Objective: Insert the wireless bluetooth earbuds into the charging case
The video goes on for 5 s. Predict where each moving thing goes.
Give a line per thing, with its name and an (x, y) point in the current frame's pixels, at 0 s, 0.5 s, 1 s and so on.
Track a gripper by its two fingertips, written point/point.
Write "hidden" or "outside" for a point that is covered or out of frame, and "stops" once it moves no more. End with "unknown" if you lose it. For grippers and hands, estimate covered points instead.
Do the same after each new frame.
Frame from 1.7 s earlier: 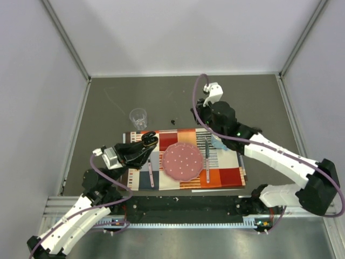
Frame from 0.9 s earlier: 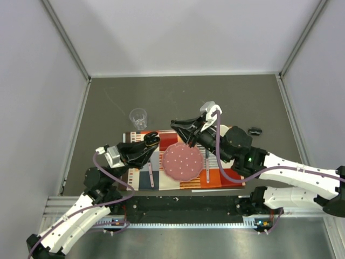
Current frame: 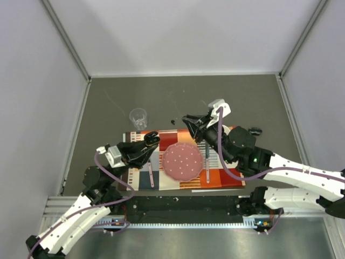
black earbud: (184, 118) (187, 113) (183, 125) (171, 133) (160, 137) (154, 138) stops
robot's right gripper: (184, 117)/(186, 116) (188, 112)/(190, 110) (184, 124)/(186, 123) (171, 133)/(173, 131) (160, 136)/(162, 134) (155, 135)/(157, 133) stops

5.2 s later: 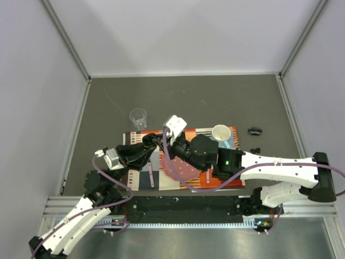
robot's right gripper: (154, 138)/(156, 136) (154, 140)/(155, 138) (149, 144)/(157, 134) (153, 136)/(167, 122) (161, 130)/(173, 122) (150, 149)/(160, 143) (149, 146)/(156, 145) (149, 147)/(152, 147) (148, 147)/(152, 147) stops

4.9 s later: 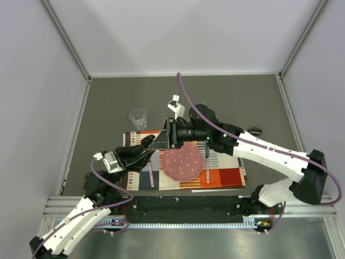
black charging case: (149, 142) (148, 141) (146, 141) (146, 142) (145, 142) stops
robot's left gripper: (152, 142)/(155, 147) (151, 142)/(154, 146) (148, 141)/(152, 145) (149, 142)/(152, 147) (147, 143)/(151, 148) stops
robot's right gripper: (150, 147)/(154, 146) (150, 145)/(159, 144) (170, 125)/(178, 122) (180, 118)/(192, 118) (176, 119)/(187, 117) (182, 109)/(198, 103) (183, 96)/(200, 91) (177, 113)/(190, 108) (168, 121)/(179, 116) (168, 120)/(176, 117) (169, 122)/(176, 120)

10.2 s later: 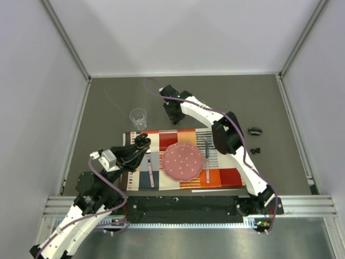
black earbud: (175, 122) (175, 122) (175, 122) (175, 122) (177, 118) (177, 113) (175, 110) (160, 127) (147, 138) (140, 140) hidden
robot's right gripper: (173, 123)/(177, 121) (173, 123)/(177, 121) (173, 123)/(177, 121) (174, 122)/(176, 121) (176, 117)/(178, 117) (184, 103)/(186, 103) (175, 105)/(177, 104) (162, 123)/(163, 121) (147, 137)/(148, 135) (140, 141)/(141, 139) (138, 139)/(140, 137)

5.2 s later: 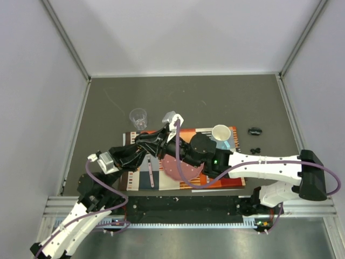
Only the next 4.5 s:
black charging case: (142, 140) (141, 138) (139, 137) (136, 135) (136, 135) (136, 135) (136, 135) (137, 136) (139, 137) (144, 142)
robot's left gripper: (146, 140)/(149, 145) (144, 139)/(147, 143) (141, 137)/(145, 141) (140, 136)/(144, 140) (139, 136)/(143, 139) (139, 135)/(143, 139) (139, 136)/(143, 139) (140, 137)/(144, 140) (142, 138)/(146, 142) (146, 142)/(150, 146)
robot's right gripper: (138, 140)/(139, 138) (138, 137)/(139, 135) (137, 134)/(138, 132) (135, 132)/(137, 130) (132, 134)/(134, 132) (132, 136)/(133, 134) (133, 137)/(135, 135) (132, 141)/(137, 134) (130, 139)/(142, 124) (147, 120)/(163, 109)

